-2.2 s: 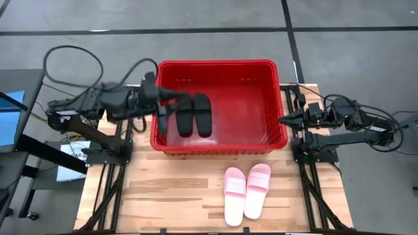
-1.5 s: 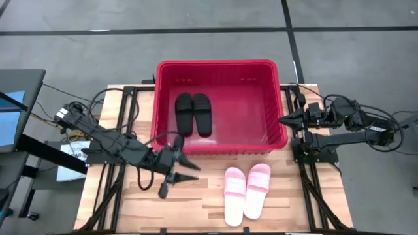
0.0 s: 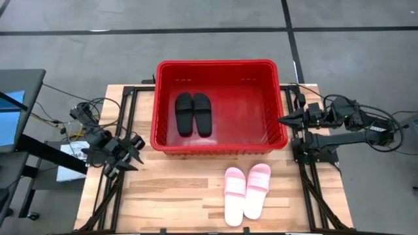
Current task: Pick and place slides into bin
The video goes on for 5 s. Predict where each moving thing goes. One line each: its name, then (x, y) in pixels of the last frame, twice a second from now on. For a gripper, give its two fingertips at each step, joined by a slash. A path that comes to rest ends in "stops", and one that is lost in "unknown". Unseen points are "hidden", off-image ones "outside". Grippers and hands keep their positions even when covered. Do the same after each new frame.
pink slide sandal: (234, 196) (234, 196) (234, 196) (234, 196) (234, 196) (234, 196) (234, 196) (234, 196) (234, 195) (233, 191) (232, 187)
robot's left gripper: (141, 164)/(137, 169) (151, 155)/(148, 161) (154, 158)/(151, 164) stops
robot's right gripper: (278, 121)/(278, 121) (280, 116)/(280, 116) (284, 123)/(284, 123) (269, 159)/(269, 159) (249, 167)/(249, 167) (246, 195)/(246, 195) (239, 196)/(240, 192) (239, 196)/(241, 189) (240, 192)/(242, 186) (240, 188)/(240, 188) (235, 193)/(235, 192)

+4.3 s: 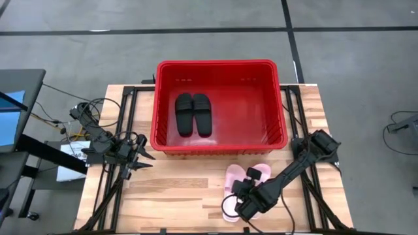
pink slide sandal: (234, 193) (232, 189) (231, 184) (231, 174) (238, 141) (245, 107) (248, 97) (249, 103) (251, 108) (250, 111) (246, 111)
robot's right gripper: (239, 188)/(241, 185) (237, 190)/(237, 190) (236, 188)/(236, 188) (237, 157)/(237, 157) (251, 94)/(251, 94) (259, 76)/(259, 76) (252, 87)/(252, 87) (252, 93)/(252, 93) (254, 97)/(254, 97) (253, 101)/(253, 101) (251, 105)/(251, 105)

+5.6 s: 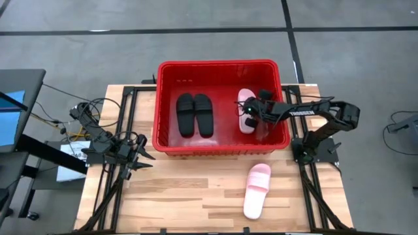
robot's right gripper: (251, 106)/(252, 104) (250, 108)/(252, 102) (248, 92)/(252, 84) (247, 103)/(250, 95) (259, 143)/(259, 135) (268, 172)/(269, 167) (263, 186)/(265, 180) (261, 189)/(263, 184) (261, 189)/(262, 184) (261, 186)/(262, 182) (260, 190)/(260, 190)

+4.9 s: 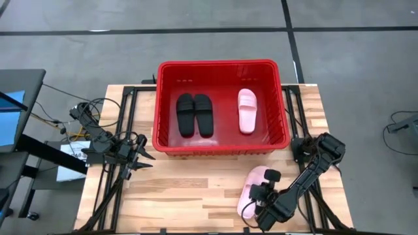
pink slide sandal: (253, 192) (253, 217) (243, 196) (230, 159) (221, 123) (213, 87) (219, 96) (222, 102) (225, 107) stops
robot's right gripper: (261, 187)/(261, 186) (257, 204)/(257, 204) (245, 187)/(245, 187) (241, 123)/(241, 123) (227, 84)/(227, 84) (216, 74)/(216, 74) (222, 84)/(222, 84) (224, 89)/(224, 89) (227, 96)/(227, 96) (228, 99)/(228, 99) (228, 100)/(229, 98)

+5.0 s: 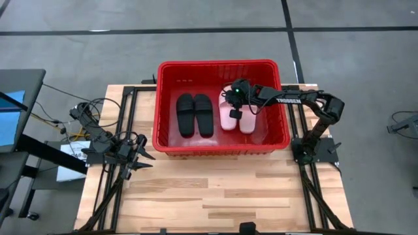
robot's right gripper: (228, 100)/(229, 98) (228, 102)/(228, 100) (226, 95)/(227, 92) (236, 87)/(237, 84) (264, 118)/(264, 115) (280, 143)/(279, 139) (290, 164)/(287, 161) (291, 174)/(288, 172) (301, 187)/(298, 185) (313, 194)/(309, 192) (310, 192)/(306, 191)

